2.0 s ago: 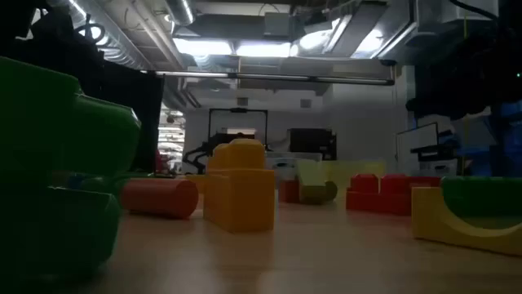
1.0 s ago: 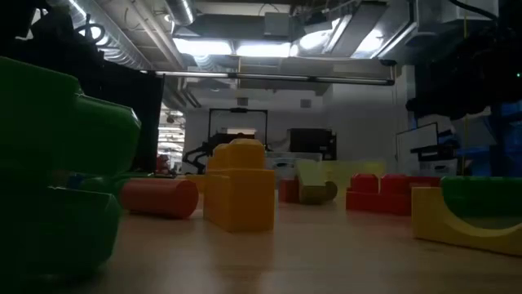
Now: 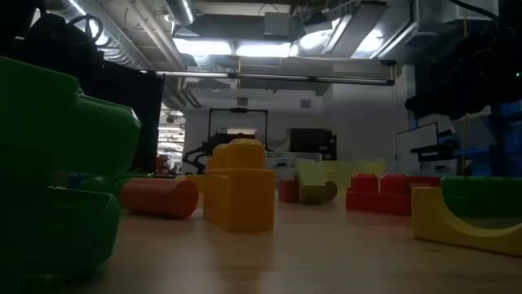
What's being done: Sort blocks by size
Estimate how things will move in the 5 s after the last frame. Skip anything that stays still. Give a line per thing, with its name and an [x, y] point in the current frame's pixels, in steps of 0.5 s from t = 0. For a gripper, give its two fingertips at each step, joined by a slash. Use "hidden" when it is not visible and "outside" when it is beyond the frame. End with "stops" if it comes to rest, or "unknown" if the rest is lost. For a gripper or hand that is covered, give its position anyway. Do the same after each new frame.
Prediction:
robot's left gripper: [129, 101]/[126, 90] [134, 86]/[131, 74] [144, 65]/[143, 53] [175, 78]/[172, 79] [157, 128]/[150, 134] [144, 125]/[140, 129] [100, 148]/[109, 142] [94, 149]/[112, 144] [84, 166]/[106, 162] [91, 176]/[113, 171] [105, 174]/[124, 169]

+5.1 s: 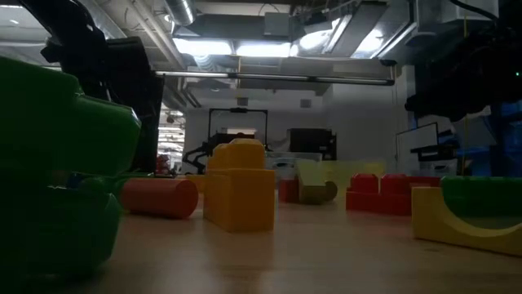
blue block: hidden hidden hidden hidden hidden hidden [171, 184] [175, 179] [180, 157] [159, 115] [121, 93]
robot's left gripper: [105, 174]/[124, 169] [105, 174]/[125, 169] [117, 178]/[136, 173] [126, 176]/[143, 170] [143, 180]/[159, 173] [158, 178]/[172, 171] [164, 176]/[170, 173] [179, 167]/[180, 166] [184, 153]/[184, 153] [165, 98]/[165, 98] [96, 72]/[96, 72]

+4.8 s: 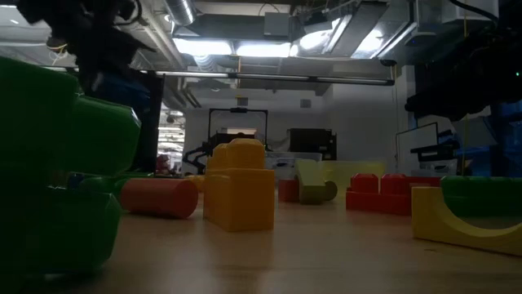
orange-yellow block: [220, 180] [220, 180] [220, 180] [220, 180] [220, 180] [220, 180] [220, 180] [220, 180] [213, 166] [184, 96] [104, 46]
robot's left gripper: [130, 82]/[130, 82] [10, 73]/[10, 73] outside [2, 95]/[12, 88] [120, 85]/[130, 71] [172, 137]/[186, 129] [202, 159]/[215, 151] [201, 171]/[215, 163] [205, 182]/[212, 180] [234, 141]/[234, 140] [79, 52]/[79, 51]

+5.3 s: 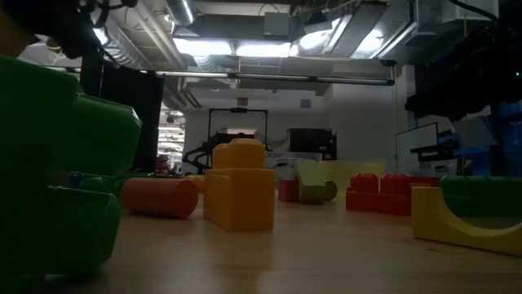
red block: [425, 188] [425, 188] [425, 188] [425, 188] [425, 188] [425, 188] [425, 187] [418, 177] [407, 165] hidden hidden
robot's left gripper: outside outside [8, 96]/[17, 86] [80, 106]/[85, 94] [124, 108]/[127, 98] [124, 108]/[127, 99] [124, 108]/[127, 99] [126, 109]/[129, 100] [154, 98]/[157, 88] [173, 88]/[176, 78] [174, 88]/[176, 78]
robot's right gripper: [408, 105]/[407, 110] [408, 104]/[406, 109] [416, 90]/[413, 95] [426, 114]/[418, 118] [431, 171]/[423, 168] [428, 173]/[424, 169] [435, 187]/[430, 181] [440, 201]/[439, 199] [387, 149]/[387, 148] [356, 135]/[356, 134] [358, 137]/[358, 132]

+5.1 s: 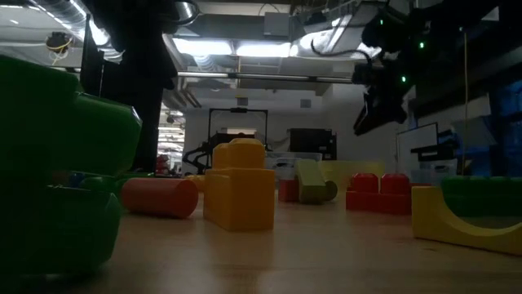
small red block: hidden hidden hidden hidden [354, 189] [351, 187] [345, 171] [341, 140] [347, 136] [349, 155] [346, 185]
robot's left gripper: [174, 88]/[176, 78] [174, 88]/[176, 78] [174, 88]/[176, 78] [174, 88]/[176, 78] [174, 88]/[176, 78] [174, 88]/[176, 78] [174, 88]/[176, 78] [174, 88]/[176, 78] [196, 77]/[198, 67] [211, 115]/[209, 105] [219, 158]/[213, 151]
robot's right gripper: [356, 133]/[355, 127] [362, 125]/[353, 123] [366, 171]/[354, 168] [358, 178]/[347, 174] [355, 180]/[345, 175] [349, 186]/[341, 183] [344, 168]/[335, 166] [339, 129]/[332, 125] [349, 136]/[344, 133] [346, 136]/[342, 133] [344, 137]/[338, 131]

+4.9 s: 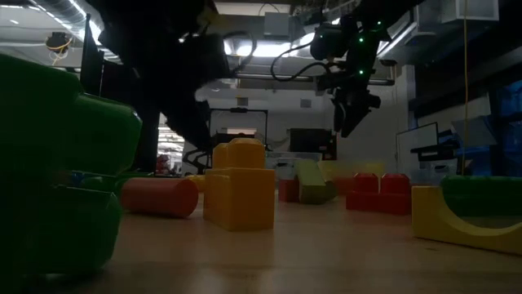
robot's left gripper: [212, 153]/[206, 145] [222, 165]/[218, 159] [236, 172]/[229, 163] [252, 185]/[245, 179] [270, 162]/[272, 156] [308, 99]/[312, 93] [283, 122]/[289, 120] [281, 129]/[289, 126] [268, 106]/[276, 102] [254, 96]/[260, 91] [253, 98]/[258, 93]
robot's right gripper: [344, 137]/[338, 131] [344, 137]/[338, 131] [345, 137]/[339, 131] [346, 137]/[340, 130] [353, 126]/[349, 120] [353, 119]/[352, 122] [345, 111]/[349, 117] [336, 91]/[331, 100] [338, 106]/[308, 96] [324, 167]/[290, 150] [319, 184]/[287, 168]

